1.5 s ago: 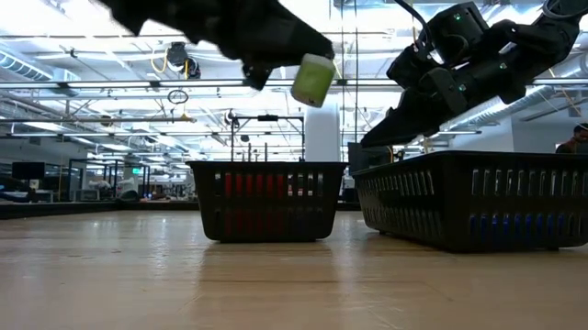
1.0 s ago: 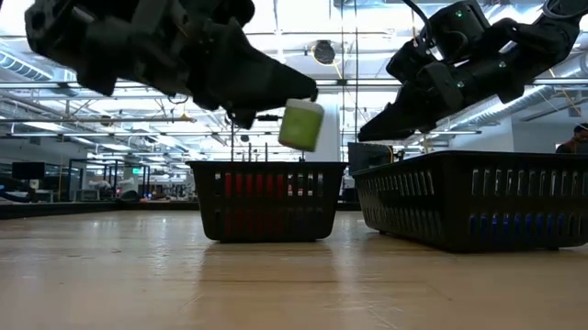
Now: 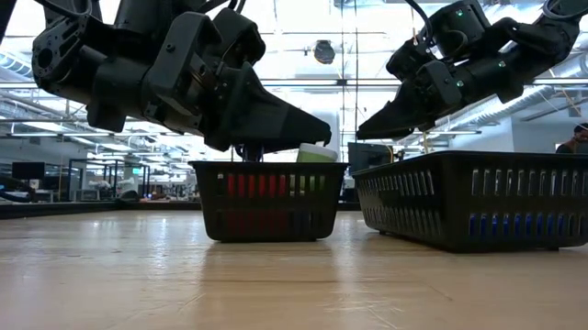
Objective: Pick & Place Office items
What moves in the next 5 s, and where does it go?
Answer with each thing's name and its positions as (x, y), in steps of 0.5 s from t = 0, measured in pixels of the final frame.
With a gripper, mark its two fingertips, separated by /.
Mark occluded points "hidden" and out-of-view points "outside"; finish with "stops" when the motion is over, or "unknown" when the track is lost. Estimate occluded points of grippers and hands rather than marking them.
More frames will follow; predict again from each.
green jar with white lid: (314, 170) (309, 190) (304, 211) stops
robot's left gripper: (323, 149)/(322, 146) (323, 157)/(322, 146) (319, 115)/(316, 93) outside outside (175, 68)/(167, 52) (153, 75)/(146, 60) (150, 91)/(146, 80) (149, 100)/(145, 91) stops
robot's right gripper: (360, 136)/(357, 142) (361, 137)/(357, 143) (361, 137)/(357, 143) (361, 137)/(357, 143) (361, 137)/(357, 143) (361, 137)/(357, 143) (362, 131)/(359, 139) (404, 94)/(398, 104) (431, 102)/(426, 110) (438, 97)/(432, 107) (451, 111)/(440, 119)

